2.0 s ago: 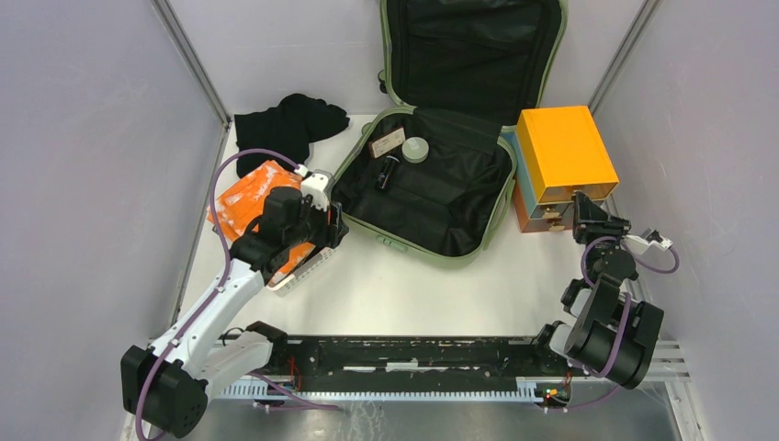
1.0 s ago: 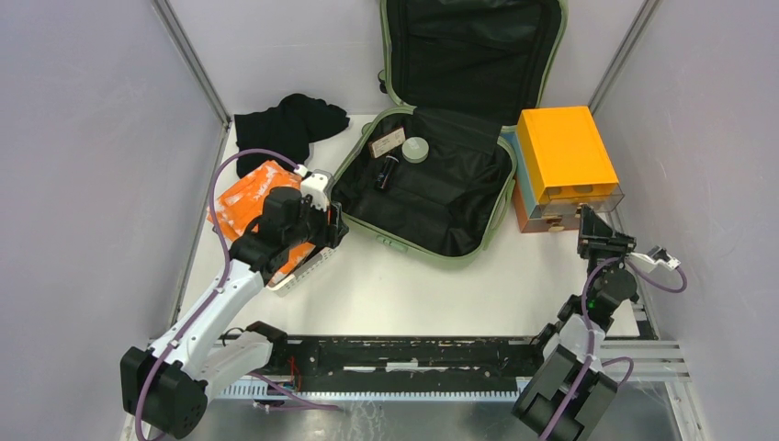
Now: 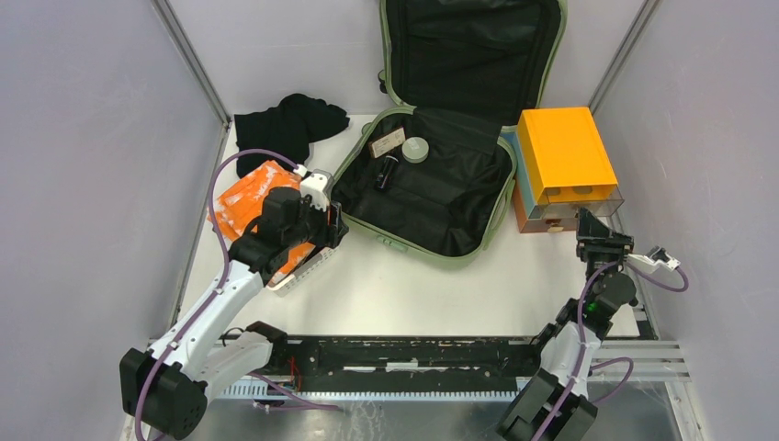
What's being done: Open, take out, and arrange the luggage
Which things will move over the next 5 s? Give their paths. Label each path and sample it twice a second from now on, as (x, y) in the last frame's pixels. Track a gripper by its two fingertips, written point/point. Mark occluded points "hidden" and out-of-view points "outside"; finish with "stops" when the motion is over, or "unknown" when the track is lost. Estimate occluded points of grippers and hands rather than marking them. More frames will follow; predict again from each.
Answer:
robot's left gripper: (329, 221)/(347, 228) (329, 221)/(347, 228) (329, 222)/(348, 228) (330, 223)/(348, 229) (346, 206)/(363, 213) (360, 194)/(376, 199) (357, 196)/(374, 201) (353, 203)/(371, 208) stops
robot's right gripper: (583, 207)/(583, 216) (576, 213)/(579, 227) (552, 232)/(562, 251) (536, 236)/(553, 250) (506, 226)/(528, 222) (570, 136)/(577, 136) (579, 167)/(579, 167) (567, 186)/(567, 186) (566, 197)/(566, 197) (564, 202)/(564, 202) (568, 210)/(577, 208)

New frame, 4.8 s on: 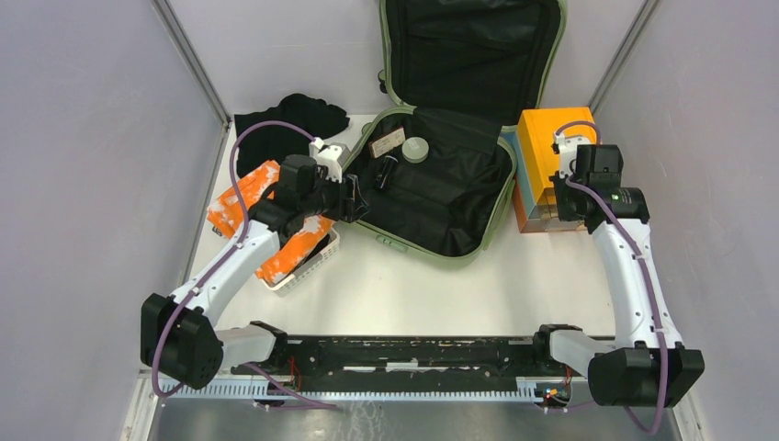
small black bottle: (388, 173) (388, 173) (388, 173) (388, 173) (388, 173) (392, 169) (417, 166) (436, 190) (441, 191) stops
robot's left gripper: (352, 203)/(369, 208) (357, 195)/(374, 200) (379, 169)/(402, 171) (377, 165)/(399, 170) (383, 175)/(393, 178) (389, 171)/(400, 175) (419, 187)/(427, 193) (442, 201)/(448, 209) (447, 211)/(452, 219) (447, 212)/(453, 220) (442, 207)/(452, 222)
robot's right gripper: (566, 209)/(566, 209) (548, 177)/(576, 173) (480, 187)/(506, 166) (470, 194)/(494, 168) (470, 195)/(494, 169) (471, 196)/(495, 171) (465, 200)/(483, 181) (445, 208)/(456, 190) (435, 203)/(443, 186) (430, 200)/(436, 189) (432, 198)/(437, 189)

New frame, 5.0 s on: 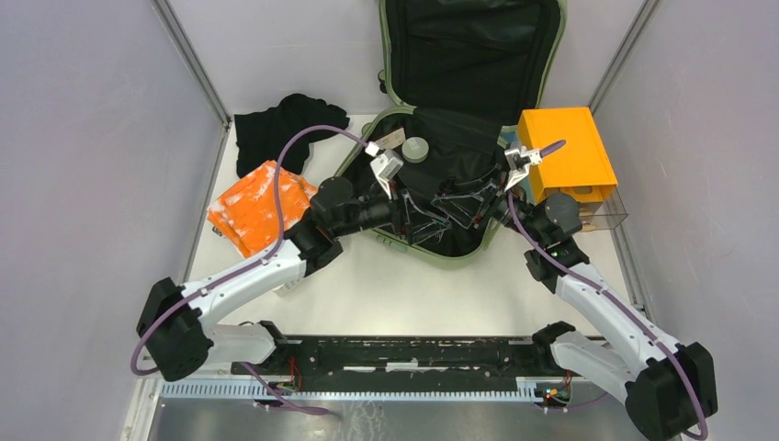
small black bottle: (443, 194) (478, 207) (547, 200) (558, 203) (568, 207) (570, 205) (571, 203) (572, 201) (573, 200) (571, 205) (571, 207)
robot's left gripper: (440, 205)/(451, 222) (389, 193)/(415, 216) (357, 203)/(387, 225) (349, 204)/(379, 225) stops
robot's right gripper: (433, 198)/(438, 189) (479, 179)/(489, 174) (575, 177)/(581, 188) (606, 192)/(608, 206) (600, 195)/(603, 210) (606, 194)/(609, 210) (602, 190)/(605, 206) (596, 185)/(600, 209) (599, 173)/(608, 195) (588, 204)/(588, 204) (576, 235)/(576, 235)

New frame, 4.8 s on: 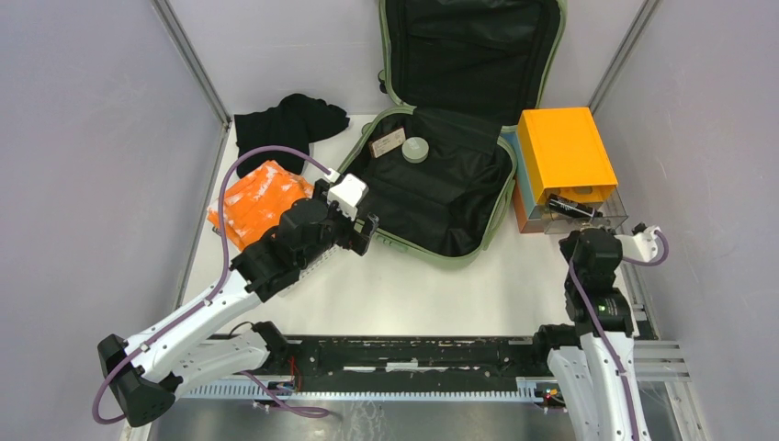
clear drawer of orange box: (581, 210) (580, 209) (578, 198) (575, 190) stops
robot's right gripper: (576, 232)/(576, 232) (583, 234)/(583, 234) (580, 214)/(582, 217) (575, 203)/(580, 213) (558, 207)/(568, 220) (544, 221)/(551, 236) (547, 214)/(551, 228) (553, 210)/(555, 222) (551, 213)/(552, 224) (552, 211)/(552, 219) (552, 213)/(552, 218)

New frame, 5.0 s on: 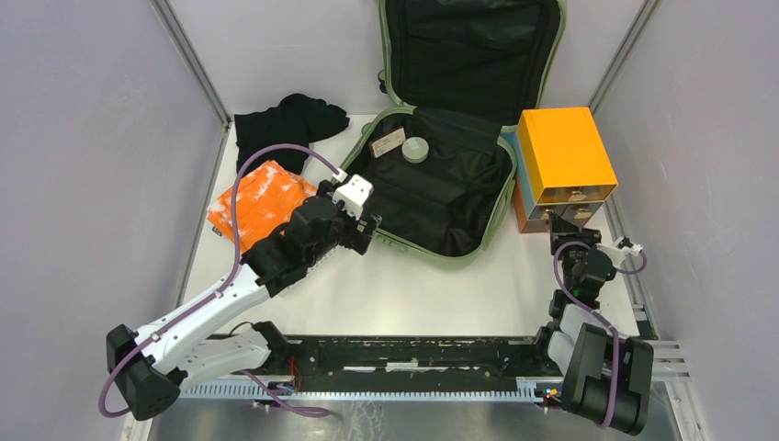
robot's right gripper: (552, 213)/(552, 218) (552, 210)/(553, 222) (550, 207)/(550, 218) (549, 209)/(548, 215) (557, 210)/(557, 215) (561, 211)/(561, 219) (557, 221)/(556, 230) (556, 225)/(555, 236) (556, 227)/(557, 247) (554, 228)/(562, 251) (547, 229)/(566, 252)

